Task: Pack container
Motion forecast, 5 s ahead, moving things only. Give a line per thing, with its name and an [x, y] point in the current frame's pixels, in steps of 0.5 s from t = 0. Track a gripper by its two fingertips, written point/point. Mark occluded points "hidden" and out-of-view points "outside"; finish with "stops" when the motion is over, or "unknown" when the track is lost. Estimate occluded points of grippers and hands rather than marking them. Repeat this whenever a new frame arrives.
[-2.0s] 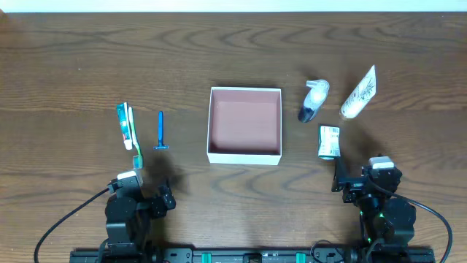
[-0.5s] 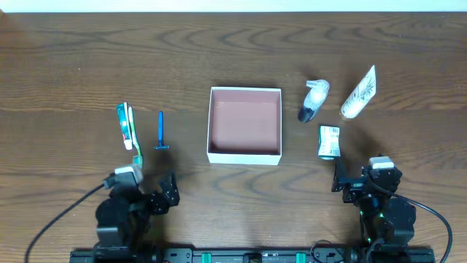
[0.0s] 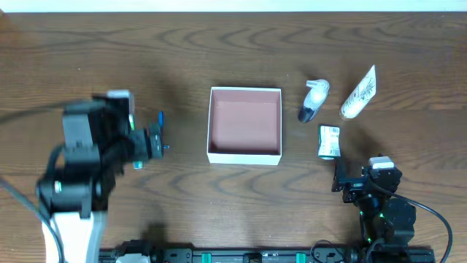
teal toothpaste tube: hidden [124, 125] [124, 125] [123, 125] [118, 127] [124, 111] [202, 110] [215, 122] [220, 128] stops
robot's left gripper: [119, 123]/[161, 127] [95, 125]/[131, 119] [99, 128]/[129, 123] [103, 129]/[129, 126] [111, 127]/[124, 125] [128, 113]/[135, 112] [201, 108]/[207, 109] [223, 126]/[228, 126] [215, 127]/[231, 127] [170, 122]/[194, 122] [121, 130]/[142, 127]

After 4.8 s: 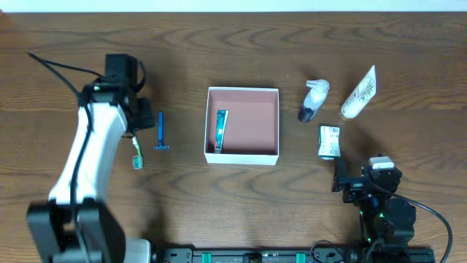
green and white toothbrush: [135, 139] [135, 139] [137, 138] [169, 132] [217, 126] [222, 129] [221, 125] [217, 126] [209, 128] stops
robot's left gripper: [124, 122]/[146, 119] [122, 134]/[142, 132] [135, 136]/[136, 136] [163, 118]/[164, 118] [230, 113]/[231, 113] [221, 126]/[223, 126] [221, 116]/[223, 116] [212, 112]/[218, 113] [175, 112]/[199, 115] [138, 127]/[160, 127] [150, 131]/[165, 133]

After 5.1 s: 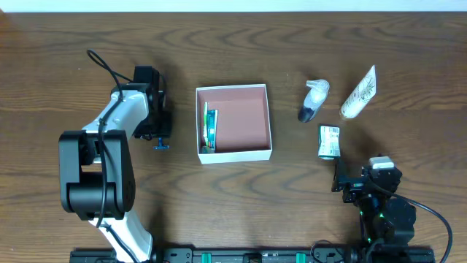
blue razor: [161, 131] [166, 128] hidden hidden [224, 122] stops
robot's left gripper: [151, 132]/[165, 134] [157, 140]/[158, 141] [196, 118]/[197, 118] [212, 125]/[214, 125] [201, 121]/[216, 123] [137, 127]/[174, 128] [98, 144]/[145, 138] stops
robot's right gripper: [338, 158]/[377, 156] [338, 158]/[377, 156] [338, 158]/[377, 156] [338, 158]/[377, 156] [338, 158]/[377, 156] [338, 157]/[377, 155] [316, 165]/[346, 153] [322, 137]/[355, 132] [313, 92]/[350, 91] [305, 92]/[336, 92] [308, 91]/[326, 90]

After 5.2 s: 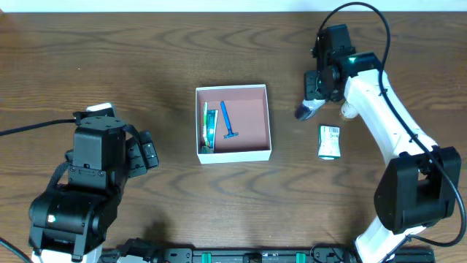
clear soap pump bottle: [312, 102] [311, 105] [311, 106] [313, 108] [314, 108] [314, 108] [314, 109] [313, 110] [308, 107] [294, 96] [277, 110]
robot's right gripper: [308, 90]/[325, 90] [307, 95]/[324, 94] [307, 97]/[326, 96] [303, 102]/[332, 102] [304, 100]/[331, 100] [300, 103]/[333, 94] [307, 106]/[322, 96] [310, 102]/[322, 97] [310, 105]/[323, 103] [299, 91]/[313, 89] [254, 97]/[257, 95]

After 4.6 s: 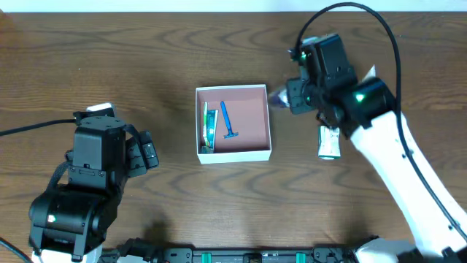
clear soap pump bottle: [290, 94] [272, 116] [257, 125] [248, 115] [245, 108] [247, 104] [246, 100] stops
robot's right gripper: [290, 88]/[304, 84] [250, 98]/[253, 96] [243, 94]/[247, 92] [234, 78]/[238, 76] [228, 73]/[232, 71] [233, 71]/[236, 69] [227, 68]/[239, 62] [225, 73]/[245, 63] [331, 65]/[357, 67] [361, 83]/[381, 89] [365, 89]/[365, 89]

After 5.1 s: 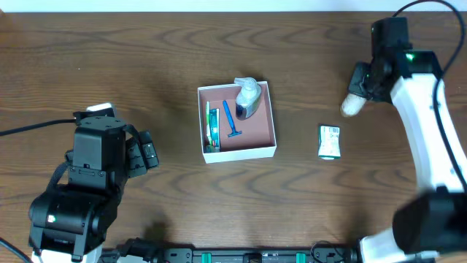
white tube with leaf print: [360, 92] [305, 85] [257, 104] [254, 103] stops
robot's right gripper: [365, 87]/[365, 87] [308, 92]/[308, 92] [263, 103]/[263, 103] [247, 103]/[274, 100] [322, 92]/[359, 97] [327, 135]/[363, 142] [318, 139]/[344, 143] [322, 140]/[335, 142] [284, 127]/[296, 120] [248, 141]/[254, 127] [251, 140]/[255, 127]

